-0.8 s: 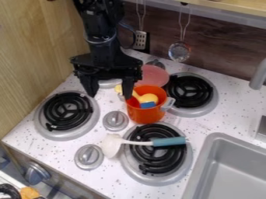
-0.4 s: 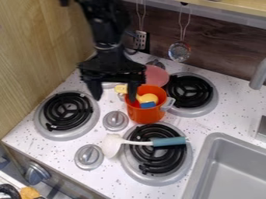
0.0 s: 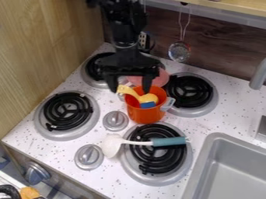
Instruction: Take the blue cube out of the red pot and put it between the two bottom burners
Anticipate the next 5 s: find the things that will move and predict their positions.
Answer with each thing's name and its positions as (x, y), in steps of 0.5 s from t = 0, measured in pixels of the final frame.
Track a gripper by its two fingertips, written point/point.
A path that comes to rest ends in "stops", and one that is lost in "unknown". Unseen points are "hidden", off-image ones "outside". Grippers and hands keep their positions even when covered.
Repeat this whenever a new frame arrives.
blue cube: (148, 110) (148, 110) (148, 110) (148, 110) (148, 110) (148, 110) (148, 111) (151, 101) (138, 92) (112, 97) (103, 110)
black robot gripper: (114, 92)/(146, 93) (120, 95)/(151, 95) (127, 98)/(156, 97) (133, 102)/(161, 99) (136, 106)/(160, 102) (138, 110)/(158, 107) (139, 112)/(157, 109) (140, 103)/(160, 99) (127, 94)/(148, 90) (100, 100)/(124, 96) (90, 111)/(115, 106)

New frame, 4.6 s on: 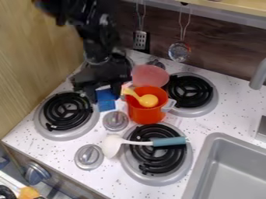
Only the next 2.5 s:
blue cube: (106, 100) (103, 113) (99, 126) (98, 132) stops
black robot gripper: (94, 103)/(118, 99) (89, 113)/(115, 108) (84, 122)/(111, 117) (85, 122)/(113, 116) (94, 98)/(126, 94) (111, 88)/(143, 87)

